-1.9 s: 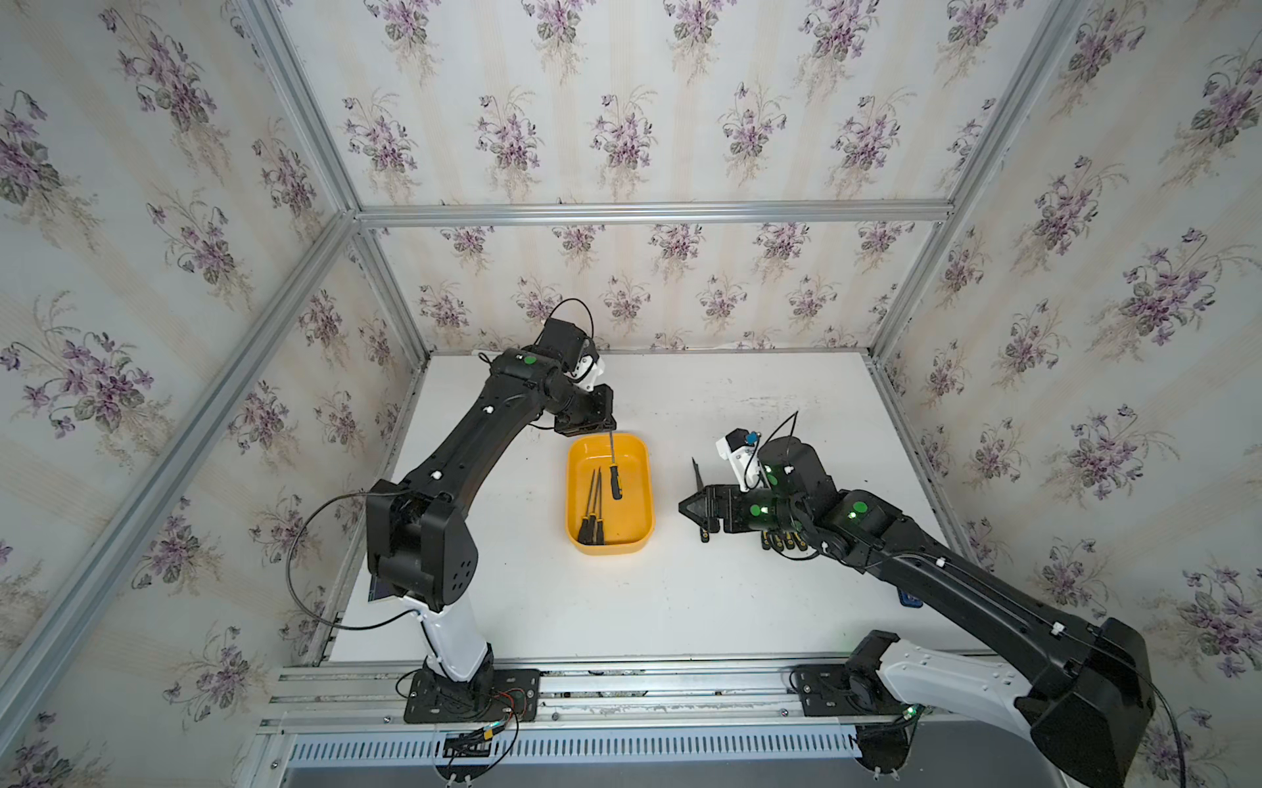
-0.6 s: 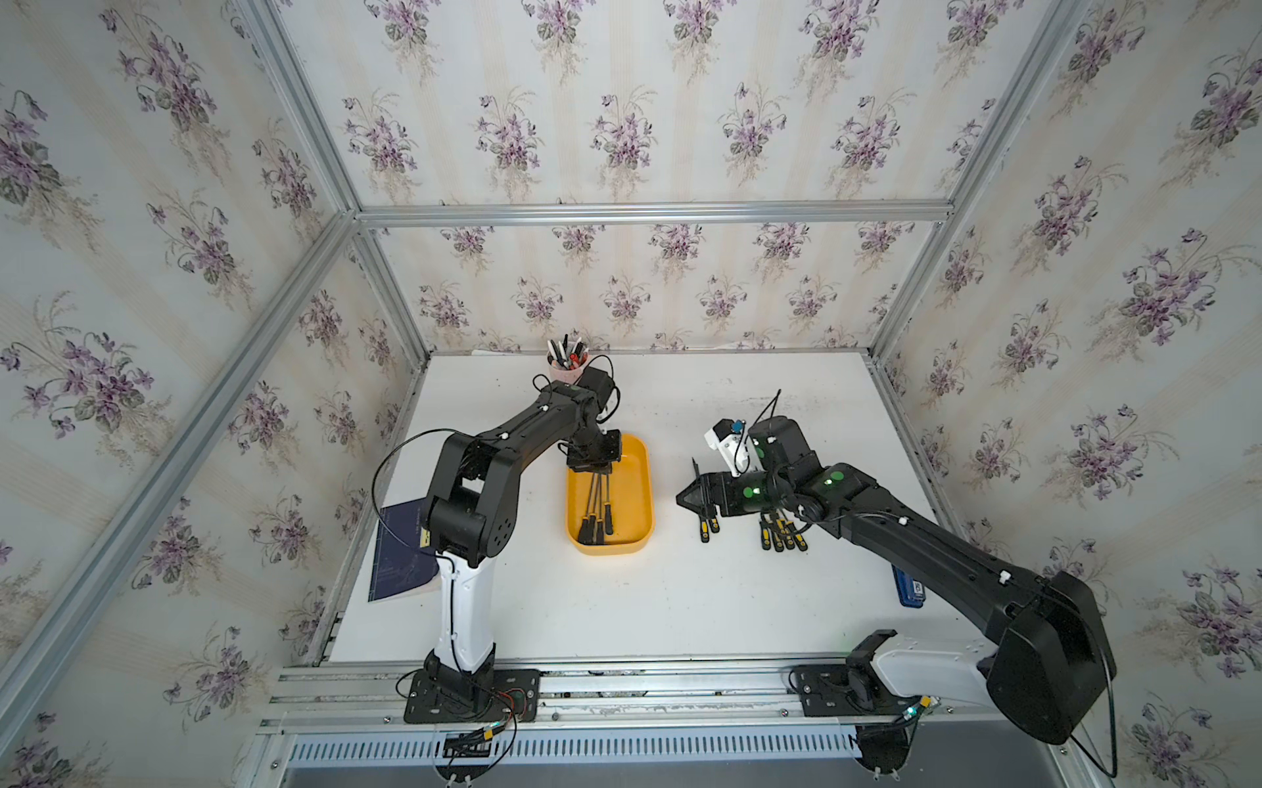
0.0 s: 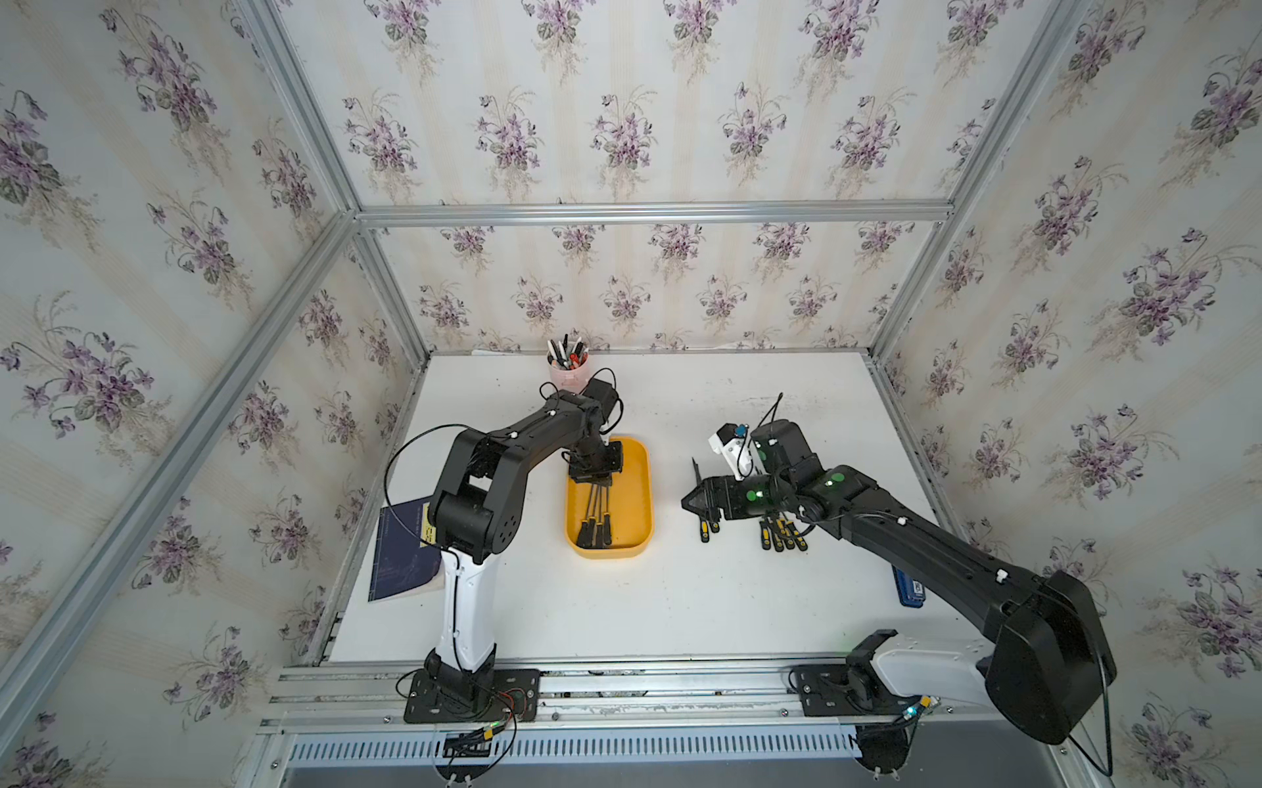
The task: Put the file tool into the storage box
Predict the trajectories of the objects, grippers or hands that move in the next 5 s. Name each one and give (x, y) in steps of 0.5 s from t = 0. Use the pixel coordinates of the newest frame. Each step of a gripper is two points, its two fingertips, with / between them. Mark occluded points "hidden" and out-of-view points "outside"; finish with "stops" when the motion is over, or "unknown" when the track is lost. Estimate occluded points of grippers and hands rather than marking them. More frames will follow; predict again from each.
black-and-yellow handled file: (708, 494) (708, 494) (708, 494) (708, 494) (708, 494) (706, 495) (714, 498) (700, 476) (684, 477) (679, 481) (673, 481)
robot's left gripper: (609, 484)/(611, 484) (605, 485)/(615, 484) (604, 458)/(620, 456) (622, 428)/(645, 424) (621, 424)/(645, 419) (620, 430)/(644, 425) (615, 436)/(639, 431) (646, 435)/(667, 424) (665, 436)/(684, 423) (672, 438)/(678, 434) (672, 437)/(672, 437)
robot's right gripper: (683, 504)/(710, 501) (689, 506)/(717, 504) (705, 514)/(736, 514) (713, 517)/(733, 516) (708, 519)/(727, 517) (712, 521)/(725, 519) (717, 523)/(725, 522) (706, 508)/(712, 507) (686, 507)/(692, 507) stops

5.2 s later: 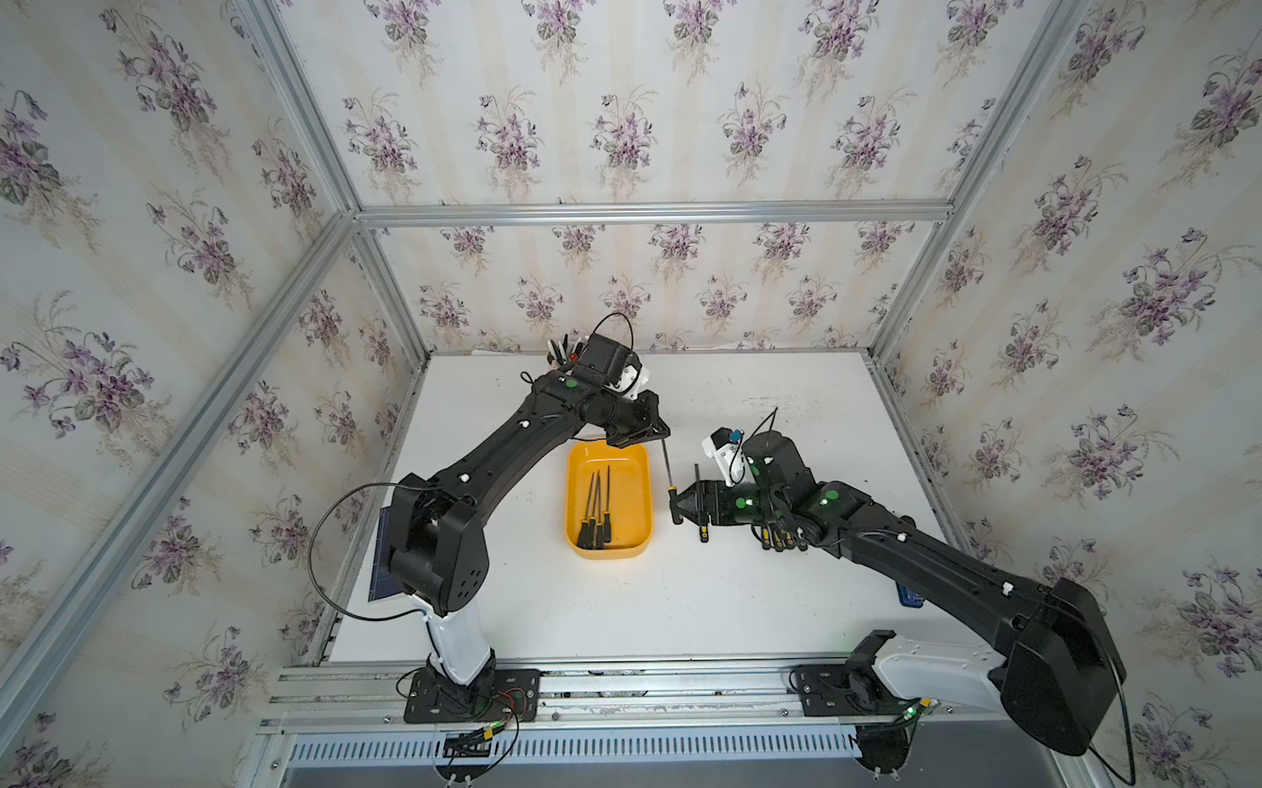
black-and-yellow handled file: (670, 481) (625, 473) (609, 486) (606, 496) (608, 502) (610, 505) (611, 506) (616, 508) (621, 507) (604, 509) (606, 510)
robot's left gripper: (667, 432)/(668, 432) (625, 423)/(626, 423) (607, 444)/(608, 444) (605, 461)/(606, 461) (611, 464)/(612, 464) (612, 471)/(612, 471) (615, 475)/(616, 475) (617, 471)/(617, 471) (627, 465)/(628, 465) (610, 469)/(610, 469) (610, 469)/(611, 469)
robot's right gripper: (671, 505)/(694, 505) (673, 507)/(699, 506) (674, 508)/(700, 507) (675, 513)/(701, 512) (678, 519)/(705, 518) (682, 520)/(708, 519) stops

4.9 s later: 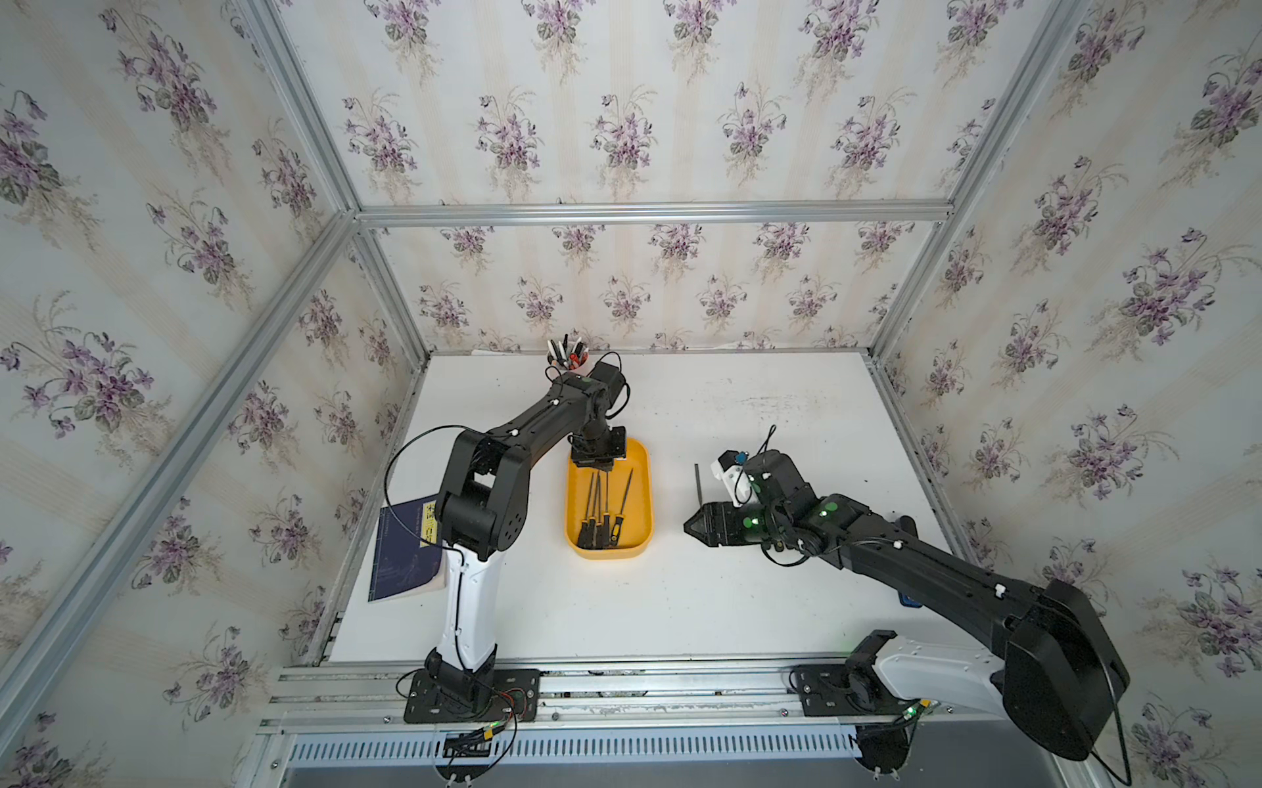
robot's left gripper: (610, 469)/(611, 469) (610, 473)/(610, 473) (602, 478)/(610, 477) (598, 467)/(619, 465) (595, 459)/(619, 455) (604, 497)/(611, 495) (595, 506)/(607, 504) (598, 504)/(606, 502) stops

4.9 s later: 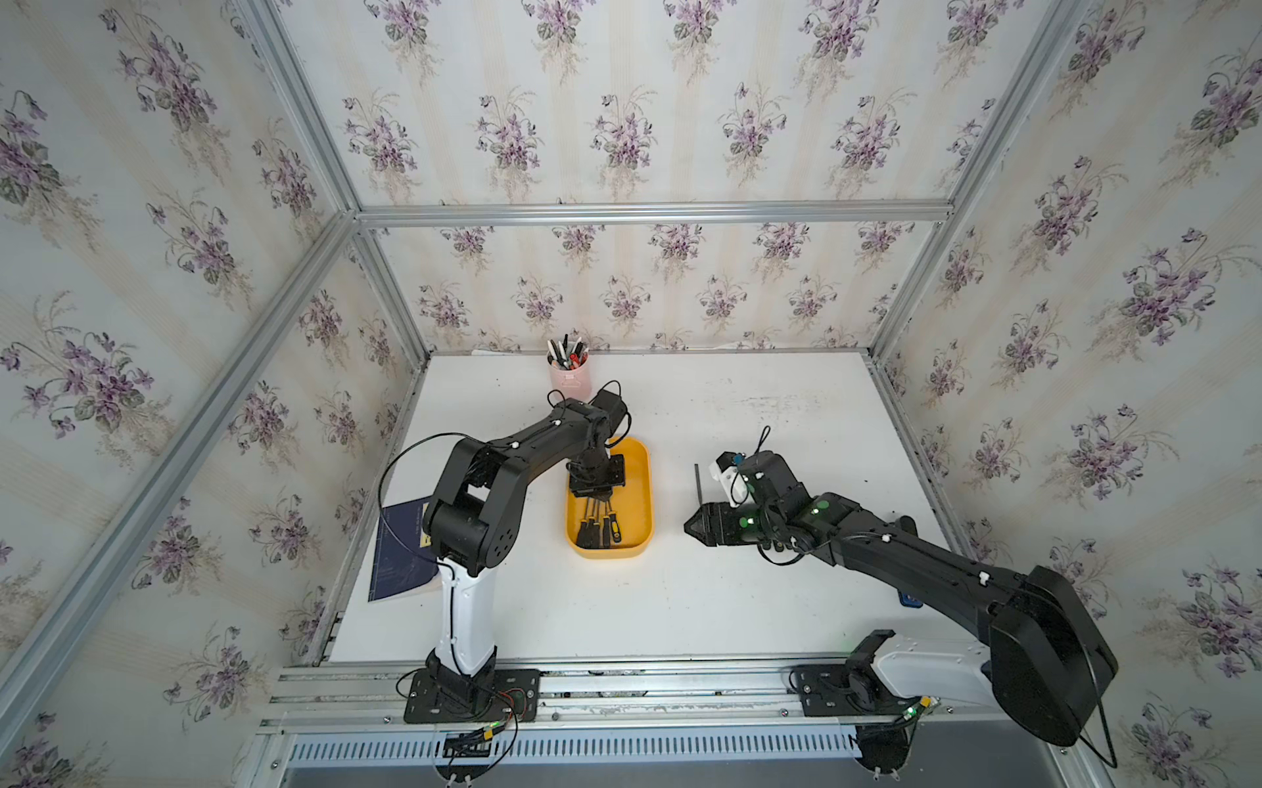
robot's left gripper: (607, 499)/(608, 499) (612, 502)/(612, 502) (612, 503)/(612, 503) (608, 505)/(610, 505) (604, 489)/(616, 488) (609, 457)/(625, 455) (612, 456)/(630, 453) (609, 454)/(627, 451) (636, 455)/(652, 447) (670, 456)/(685, 447) (676, 459)/(686, 454)

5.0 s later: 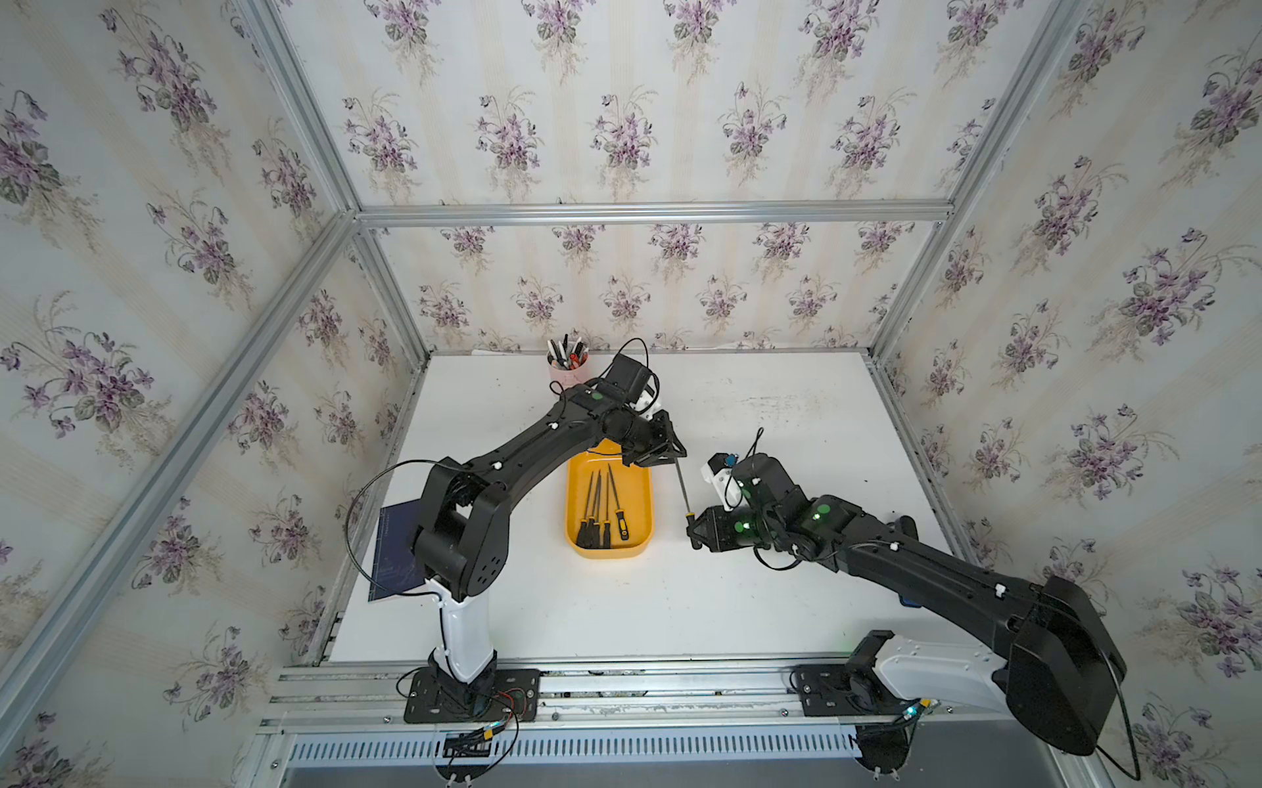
black-and-yellow handled file: (686, 504) (680, 504) (640, 494) (599, 485) (603, 487) (611, 487) (611, 487) (618, 491) (611, 499) stops
robot's left gripper: (676, 459)/(686, 454) (677, 456)/(677, 456) (621, 432)/(622, 432) (596, 437)/(597, 437) (601, 446)/(602, 446) (606, 442)/(607, 442) (608, 442)/(608, 442) (613, 446)/(614, 446) (608, 455)/(609, 455) (609, 461)/(610, 461) (609, 466)/(610, 466)
robot's right gripper: (689, 531)/(695, 531) (682, 531)/(693, 530) (679, 525)/(708, 522) (685, 529)/(713, 527) (688, 531)/(716, 529) stops

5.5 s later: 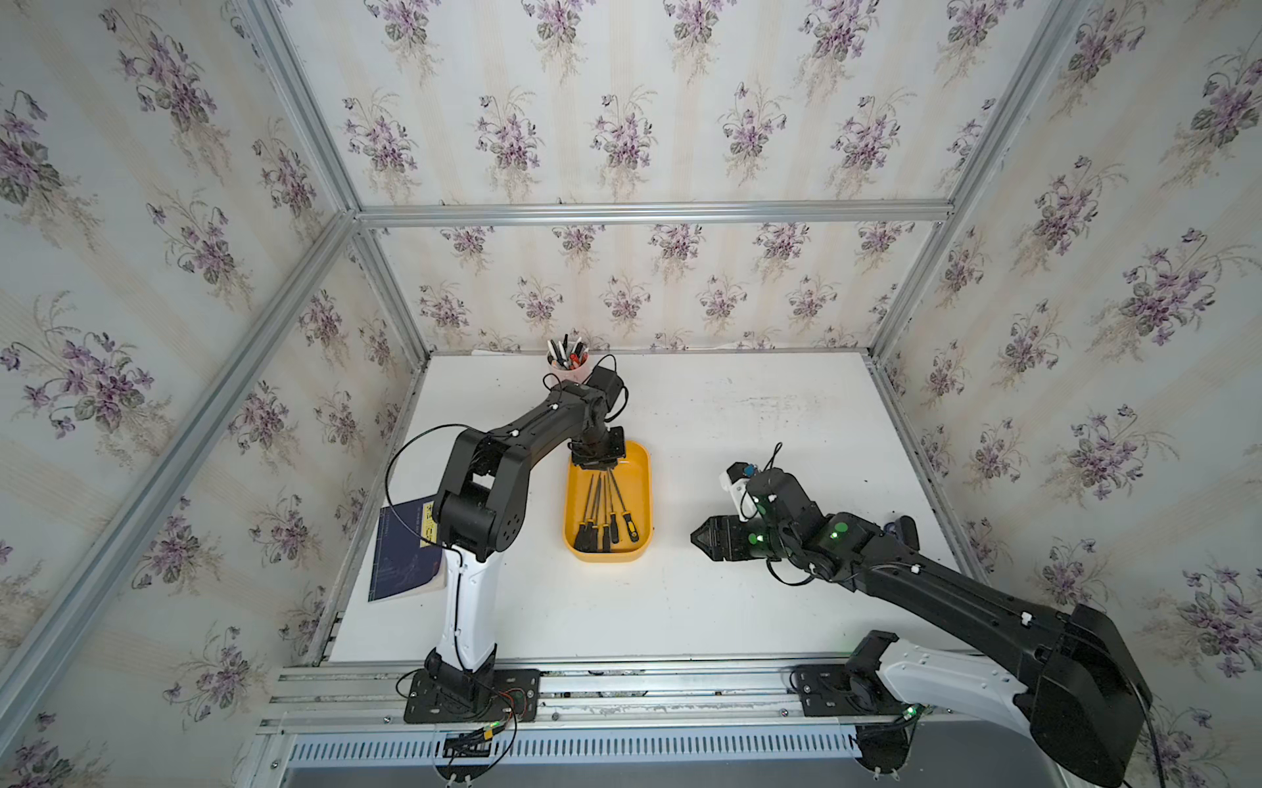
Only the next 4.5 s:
robot's left gripper: (607, 468)/(614, 467) (613, 463)/(625, 460) (625, 487)/(632, 486) (634, 505)/(636, 504) (634, 523)/(636, 523) (634, 526)/(636, 526) (627, 490)/(641, 489) (627, 464)/(651, 464) (622, 476)/(646, 475) (622, 479)/(647, 477)
robot's right gripper: (693, 538)/(721, 536) (695, 532)/(725, 531) (704, 523)/(735, 526) (708, 526)/(739, 529) (709, 527)/(740, 531) (709, 529)/(740, 533) (722, 517)/(754, 524) (762, 520)/(793, 535) (776, 524)/(801, 535) (772, 521)/(788, 526)

